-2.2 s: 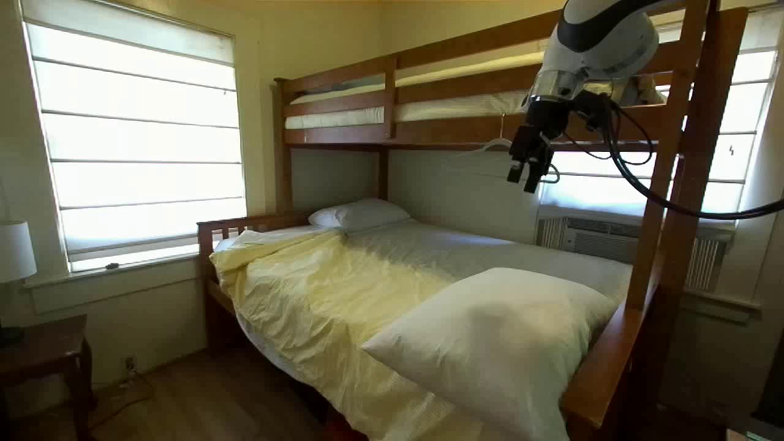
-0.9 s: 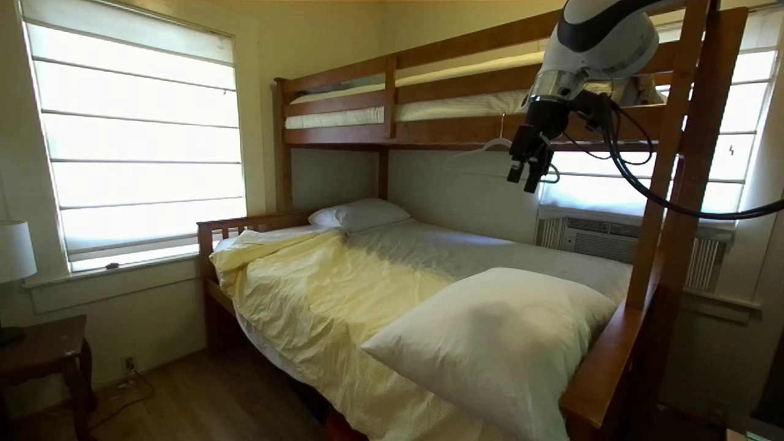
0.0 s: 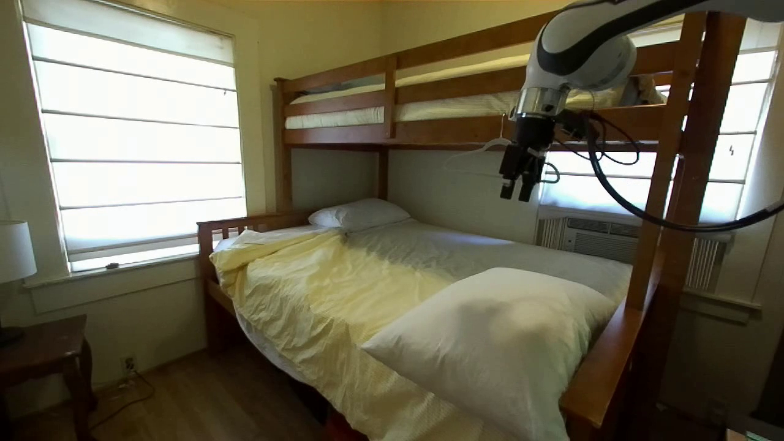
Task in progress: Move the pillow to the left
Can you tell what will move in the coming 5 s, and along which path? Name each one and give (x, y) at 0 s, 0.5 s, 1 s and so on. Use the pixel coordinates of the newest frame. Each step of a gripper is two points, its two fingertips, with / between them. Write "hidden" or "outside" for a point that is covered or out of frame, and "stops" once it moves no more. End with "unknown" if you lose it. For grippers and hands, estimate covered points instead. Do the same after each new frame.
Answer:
gripper: (524, 201)/(507, 199) (529, 219)/(511, 224) (530, 222)/(511, 228) (536, 245)/(517, 252) (541, 261)/(521, 270) (539, 267)/(517, 276) (531, 289)/(509, 298) (528, 295)/(513, 300) (517, 276)/(515, 276) (519, 269)/(510, 269) (540, 270)/(514, 267)

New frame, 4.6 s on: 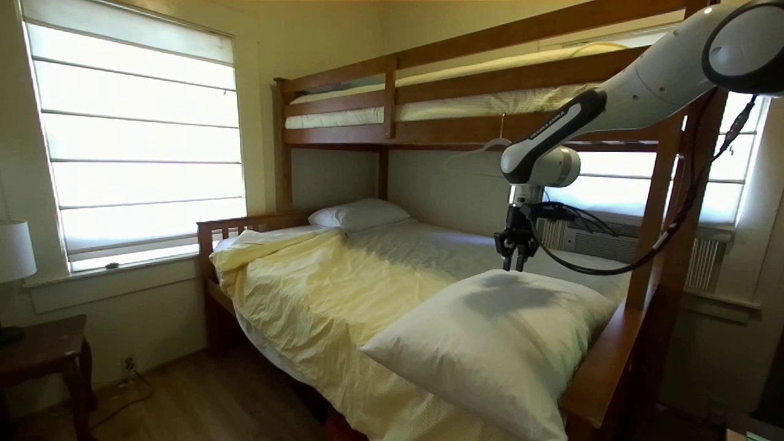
gripper: (520, 271)/(508, 270) (546, 269)/(517, 266) (589, 286)/(554, 281) (610, 305)/(575, 289) (616, 302)/(583, 282) (643, 312)/(609, 292) (629, 318)/(597, 299) (589, 318)/(559, 300) (578, 316)/(549, 297) (553, 314)/(535, 303) (546, 307)/(542, 305)

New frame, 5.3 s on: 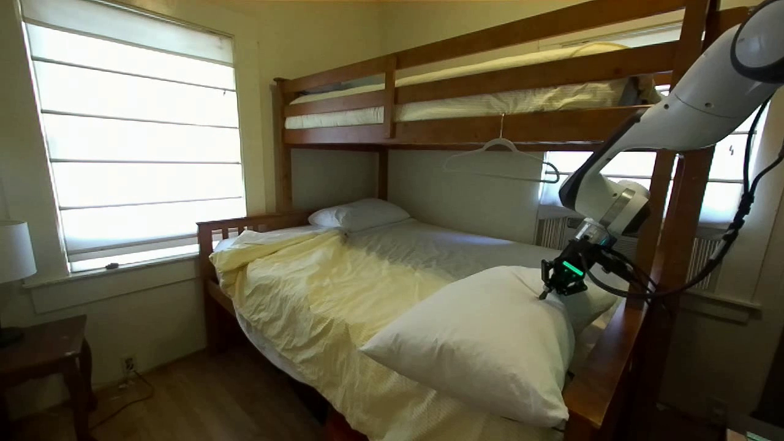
large white pillow: (494, 337) (492, 320) (492, 290) (482, 277) (472, 263) (462, 253) (453, 251) (445, 269) (466, 304) stops
gripper: (546, 302)/(544, 301) (535, 264)/(533, 263) (511, 215)/(510, 214) (511, 198)/(509, 197) (500, 209)/(498, 208) (473, 173)/(471, 171) (469, 186)/(468, 184) (461, 199)/(459, 198) (437, 143)/(436, 141) (437, 133)/(431, 122) (457, 174)/(439, 157)

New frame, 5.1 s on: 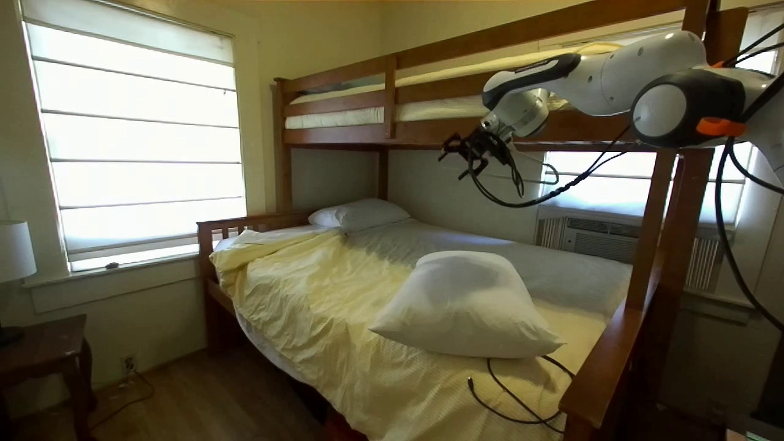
gripper: (460, 179)/(441, 163) (494, 211)/(470, 201) (494, 217)/(469, 209) (463, 224)/(438, 221) (464, 225)/(439, 225) (438, 254)/(414, 259) (422, 275)/(403, 291) (420, 277)/(403, 297) (397, 295)/(386, 319) (391, 302)/(391, 330) (395, 296)/(399, 324)

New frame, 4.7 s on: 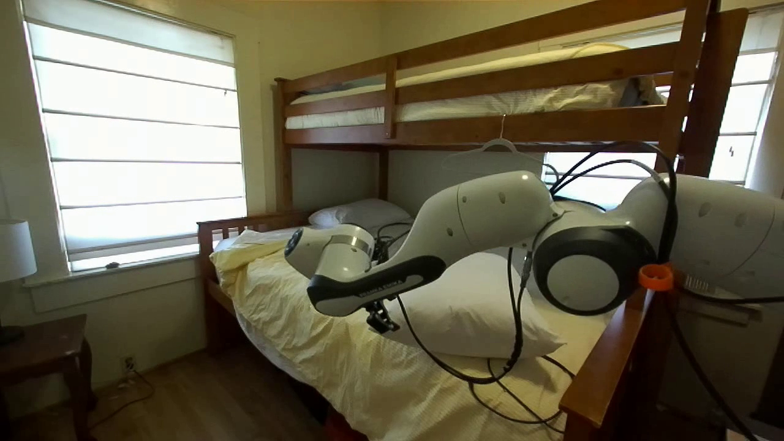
large white pillow: (466, 306) (466, 306) (466, 306) (466, 306) (466, 306) (466, 305) (464, 297) (463, 288) (461, 278) (461, 281) (463, 272)
gripper: (394, 298)/(397, 326) (395, 293)/(400, 322) (395, 302)/(404, 331) (393, 302)/(402, 331) (390, 307)/(400, 335) (396, 312)/(399, 328) (398, 320)/(399, 323) (397, 299)/(396, 302) (405, 240)/(403, 243) (405, 240)/(404, 243) (414, 227)/(412, 230)

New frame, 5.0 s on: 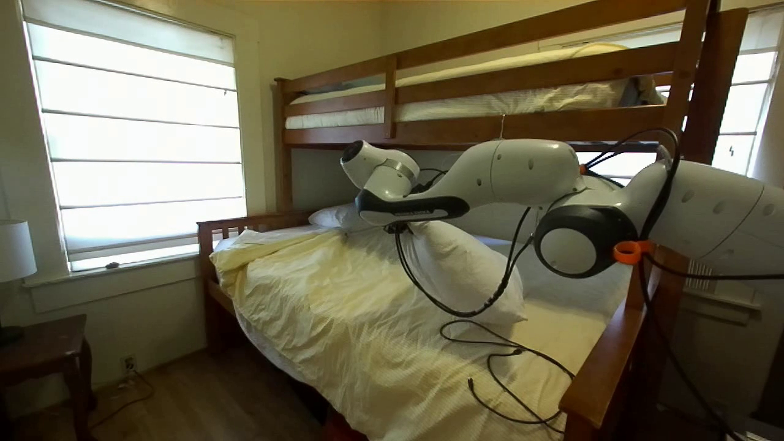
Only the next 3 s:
large white pillow: (463, 272) (466, 269) (468, 270) (473, 262) (477, 256) (473, 267) (446, 296)
gripper: (414, 227)/(412, 230) (427, 217)/(425, 219) (427, 221)/(425, 223) (435, 214)/(433, 215) (450, 197)/(447, 197) (460, 189)/(447, 191) (474, 169)/(453, 172)

